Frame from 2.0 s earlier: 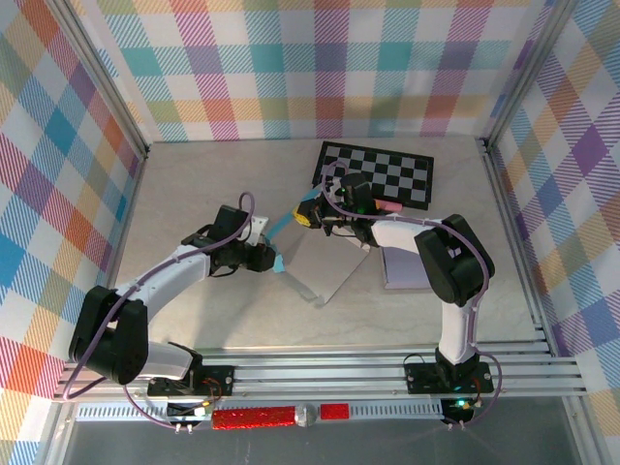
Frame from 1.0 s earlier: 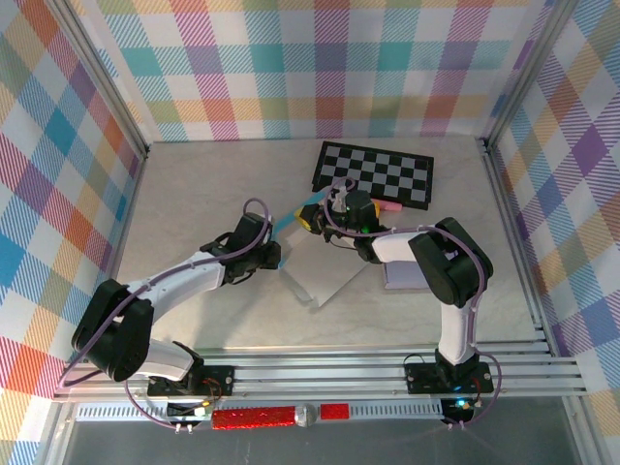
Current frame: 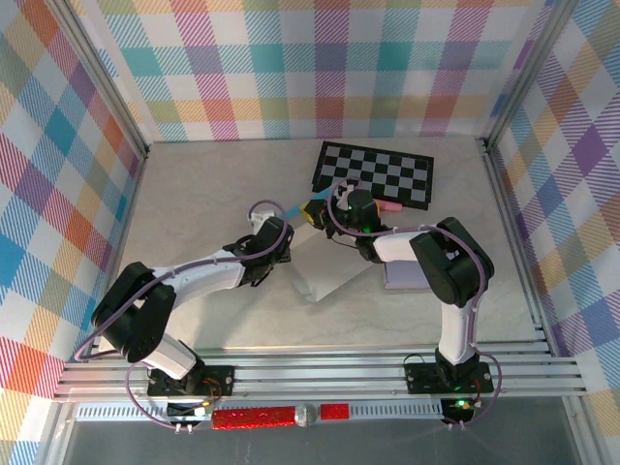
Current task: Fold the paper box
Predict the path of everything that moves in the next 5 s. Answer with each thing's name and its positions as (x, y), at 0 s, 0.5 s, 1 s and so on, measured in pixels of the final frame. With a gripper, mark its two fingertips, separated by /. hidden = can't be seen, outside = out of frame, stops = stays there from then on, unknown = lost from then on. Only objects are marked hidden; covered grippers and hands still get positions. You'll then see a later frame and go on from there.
blue and white paper box: (325, 243) (321, 244) (317, 245) (314, 246) (315, 246) (313, 245) (318, 232) (323, 219) (325, 211) stops
robot's left gripper: (275, 244)/(275, 244) (267, 243)/(267, 243) (257, 234)/(257, 234) (267, 232)/(267, 232) (269, 234)/(269, 234) (266, 232)/(266, 232) (266, 231)/(266, 231) (270, 223)/(270, 223) (286, 209)/(286, 209) stops
robot's right gripper: (300, 209)/(300, 209) (301, 208)/(307, 222) (334, 180)/(347, 196) (356, 188)/(370, 199) (367, 198)/(374, 203) (352, 190)/(352, 190) (342, 197)/(343, 197) (367, 176)/(374, 182) (390, 165)/(391, 173) (369, 168)/(370, 174) (372, 170)/(373, 175)

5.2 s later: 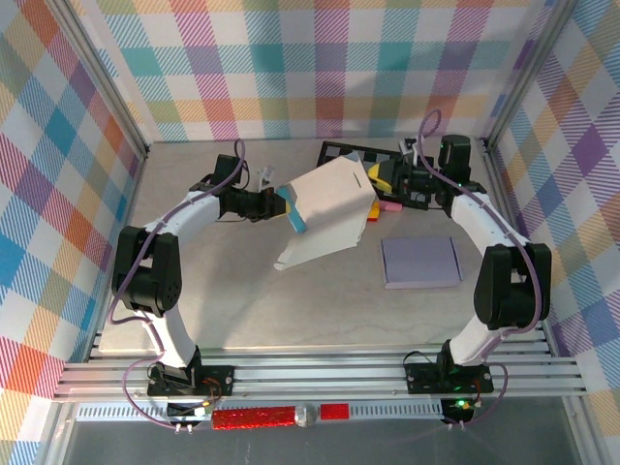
blue and white paper box: (325, 211) (324, 212) (323, 212) (323, 213) (325, 215) (326, 215) (327, 215) (327, 217) (325, 219) (321, 225) (316, 234)
robot's left gripper: (289, 210)/(289, 210) (289, 210)/(289, 210) (288, 213)/(288, 213) (287, 217)/(287, 217) (286, 217)/(286, 217) (286, 217)/(286, 217) (286, 217)/(286, 217) (286, 217)/(286, 217) (288, 217)/(288, 217) (287, 216)/(287, 216) (281, 232)/(281, 232)
robot's right gripper: (368, 174)/(369, 179) (361, 174)/(364, 179) (356, 179)/(362, 181) (350, 187)/(359, 186) (347, 193)/(359, 190) (355, 192)/(358, 191) (355, 193)/(359, 191) (355, 192)/(357, 191) (358, 191)/(358, 191) (355, 192)/(356, 191) (350, 219)/(350, 219)

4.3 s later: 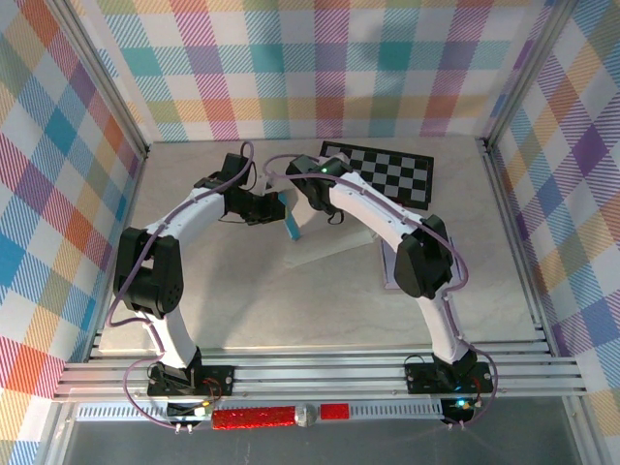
blue and white paper box: (324, 221) (318, 230) (312, 239) (313, 239) (314, 243) (313, 244) (311, 244) (311, 245) (310, 247) (314, 247) (318, 245)
robot's left gripper: (287, 217)/(287, 217) (284, 221)/(284, 221) (280, 237)/(281, 236) (282, 236)/(285, 236) (278, 240)/(278, 240) (274, 242)/(279, 241) (275, 242)/(275, 242) (271, 247)/(277, 246) (273, 245)/(273, 245) (268, 242)/(281, 240) (261, 244)/(274, 242)
robot's right gripper: (356, 194)/(356, 193) (352, 201)/(353, 201) (348, 224)/(348, 224) (349, 229)/(349, 229) (348, 231)/(348, 231) (347, 235)/(347, 235) (346, 236)/(346, 236) (346, 238)/(347, 238) (344, 239)/(345, 239) (346, 240)/(347, 240) (352, 239)/(352, 239)

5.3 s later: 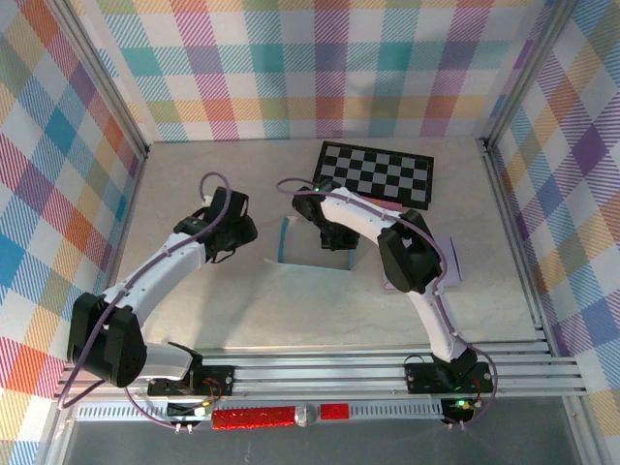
blue and white paper box: (317, 244) (317, 238) (306, 246) (300, 250) (303, 249) (308, 253) (310, 256) (310, 258) (311, 257) (311, 249) (318, 242)
robot's left gripper: (236, 235)/(248, 230) (232, 264)/(239, 259) (263, 262)/(269, 257) (264, 258)/(269, 253) (266, 244)/(271, 240) (270, 236)/(275, 232) (271, 235)/(276, 230) (272, 230)/(277, 226) (270, 230)/(276, 225) (251, 232)/(260, 228) (250, 240)/(261, 236)
robot's right gripper: (352, 246)/(353, 246) (347, 264)/(347, 264) (328, 288)/(328, 288) (313, 272)/(325, 288) (298, 216)/(316, 225) (274, 216)/(291, 219) (274, 224)/(291, 225) (274, 221)/(291, 223) (288, 220)/(291, 221) (311, 207)/(311, 208) (327, 204)/(327, 205)

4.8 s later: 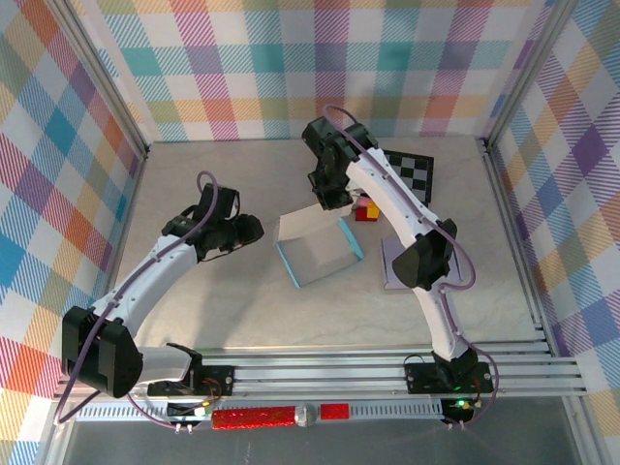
blue and white paper box: (317, 243) (319, 240) (320, 239) (320, 239) (321, 239) (321, 239) (321, 239) (312, 230) (296, 216) (286, 207) (285, 210)
robot's left gripper: (249, 236)/(258, 231) (255, 245)/(266, 242) (260, 229)/(272, 229) (266, 227)/(278, 229) (271, 227)/(281, 228) (277, 223)/(280, 224) (277, 223)/(278, 223) (270, 215)/(272, 215) (255, 194)/(257, 194) (248, 192)/(250, 192) (250, 195)/(251, 194)
robot's right gripper: (325, 203)/(326, 204) (324, 196)/(327, 204) (360, 177)/(374, 183) (365, 222)/(376, 219) (350, 210)/(359, 204) (352, 210)/(355, 208) (351, 211)/(352, 210) (345, 201)/(345, 201) (329, 190)/(329, 190) (313, 183)/(314, 183) (315, 190)/(315, 190)

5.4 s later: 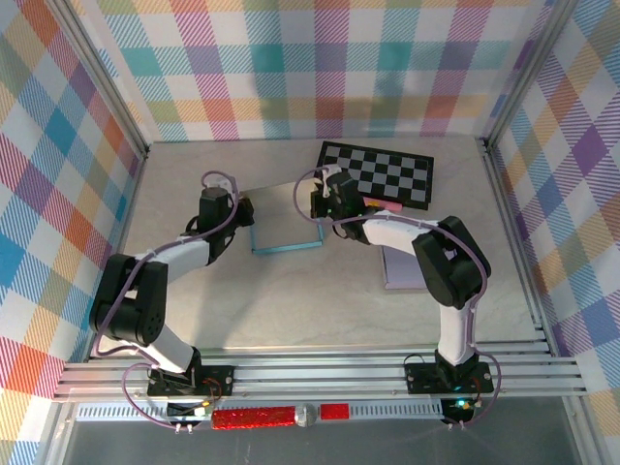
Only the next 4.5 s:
blue and white paper box: (285, 216) (289, 217) (294, 222) (300, 227) (303, 226) (307, 226) stops
robot's left gripper: (248, 204)/(249, 204) (251, 212)/(252, 211) (261, 215)/(261, 215) (266, 215)/(266, 215) (268, 216)/(268, 216) (271, 217)/(271, 217) (272, 218)/(272, 218) (271, 218)/(272, 218) (261, 239)/(276, 239) (246, 219)/(262, 213)
robot's right gripper: (313, 196)/(314, 196) (315, 201)/(316, 201) (314, 213)/(329, 212) (322, 224)/(340, 229) (337, 184)/(354, 199) (326, 193)/(332, 210) (320, 202)/(323, 213) (321, 211)/(321, 212) (326, 233)/(326, 234) (327, 237)/(327, 238)

